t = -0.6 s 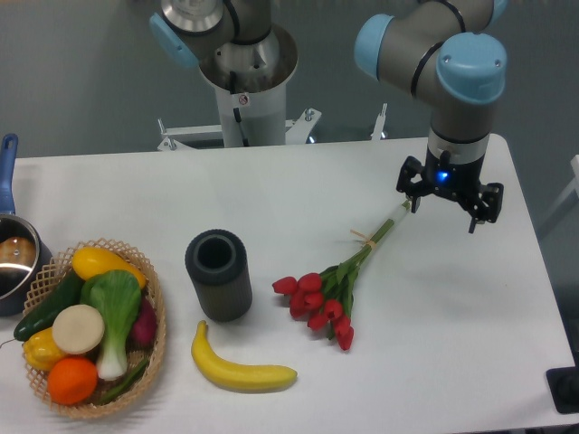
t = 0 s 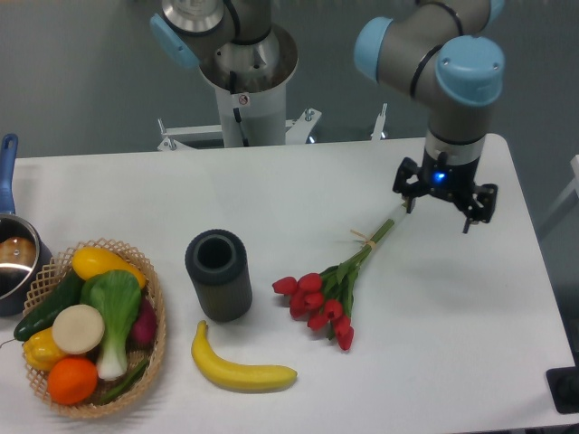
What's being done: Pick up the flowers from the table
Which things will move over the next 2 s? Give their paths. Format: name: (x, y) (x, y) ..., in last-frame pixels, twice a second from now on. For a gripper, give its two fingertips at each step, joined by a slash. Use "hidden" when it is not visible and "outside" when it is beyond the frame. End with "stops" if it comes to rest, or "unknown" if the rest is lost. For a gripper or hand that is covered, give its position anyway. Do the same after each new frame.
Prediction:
gripper: (466, 225)/(415, 207) (407, 227)/(365, 204) (362, 259)/(324, 232) (361, 278)/(323, 251) (349, 281)/(332, 269)

